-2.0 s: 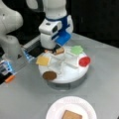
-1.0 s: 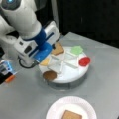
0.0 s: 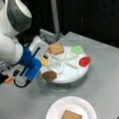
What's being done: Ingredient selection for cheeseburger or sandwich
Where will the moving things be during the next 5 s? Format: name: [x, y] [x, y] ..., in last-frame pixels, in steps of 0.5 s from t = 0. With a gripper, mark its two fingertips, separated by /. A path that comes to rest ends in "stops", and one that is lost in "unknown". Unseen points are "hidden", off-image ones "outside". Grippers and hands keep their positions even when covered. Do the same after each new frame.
gripper: [37, 73]/[46, 59] [36, 80]/[44, 65] [40, 84]/[45, 69] [42, 85]/[46, 71] [44, 85]/[46, 71] [45, 83]/[47, 69] [46, 82]/[48, 68] [46, 81]/[48, 68] [47, 79]/[48, 70] [47, 75]/[47, 74] [47, 75]/[47, 75]

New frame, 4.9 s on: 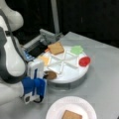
brown burger patty: [50, 75] [48, 75] [45, 73] [42, 71] [47, 76] [55, 89] [61, 103] [62, 114] [64, 117] hidden hidden
bread slice: [72, 117] [72, 117] [72, 117] [72, 117] [72, 117] [72, 117] [72, 117] [72, 117] [72, 117] [75, 117] [76, 117]
gripper: [47, 75]/[47, 75] [45, 75]/[45, 74] [42, 74]/[42, 73] [38, 71]/[38, 70] [39, 73]/[40, 73] [51, 88]/[52, 87] [58, 106]/[58, 105] [59, 114]/[59, 114] outside outside outside

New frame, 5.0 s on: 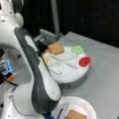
brown burger patty: hidden [69, 117] [70, 117] [73, 117] [75, 117] [76, 117] [76, 117] [76, 117] [78, 116] stops
gripper: outside outside/[64, 117] [65, 117]/[65, 117] [69, 117]/[69, 116] outside/[72, 117] outside outside outside outside/[73, 117] outside/[73, 114] outside/[72, 110]

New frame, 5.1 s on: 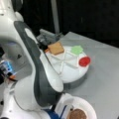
gripper: outside/[72, 110] outside/[67, 106] [49, 105]/[61, 88] [48, 86]/[62, 73] [46, 74]/[60, 64] [50, 63]/[62, 53] [54, 54]/[65, 45] [51, 54]/[63, 45] [51, 53]/[62, 44] [52, 55]/[62, 46] [55, 57]/[64, 48]

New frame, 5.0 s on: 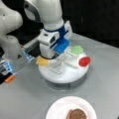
gripper: [55, 57]/[64, 48] [57, 60]/[66, 50] [58, 62]/[67, 53] [60, 63]/[69, 53] [60, 64]/[69, 54] [60, 65]/[68, 55] [59, 64]/[69, 55] [58, 64]/[67, 55] [57, 64]/[66, 55] [57, 65]/[66, 56] [58, 66]/[67, 57]

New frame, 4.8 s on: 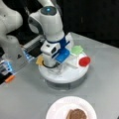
bread slice: hidden hidden hidden hidden hidden hidden [47, 52] [46, 54] [44, 55] [43, 57] [42, 59]
yellow cheese slice: [43, 61] [43, 61] [43, 61] [43, 61] [42, 62] [42, 65] [42, 68] [43, 70] [44, 71] [46, 73] [48, 75]
green lettuce leaf: [77, 50] [77, 50] [77, 50] [77, 50] [76, 49] [73, 48] [68, 47] [66, 47] hidden hidden hidden
red tomato slice: [85, 62] [85, 62] [85, 62] [85, 62] [84, 61] [83, 58] [82, 55] [81, 53] [80, 52] [78, 51] [76, 50]
gripper: [57, 66]/[67, 57] [58, 67]/[67, 58] [59, 67]/[68, 58] [59, 68]/[68, 59] [59, 68]/[66, 59] [60, 69]/[65, 59] [62, 69]/[64, 59] [64, 68]/[63, 58] [65, 68]/[62, 58] [67, 67]/[61, 59] [68, 66]/[61, 59]

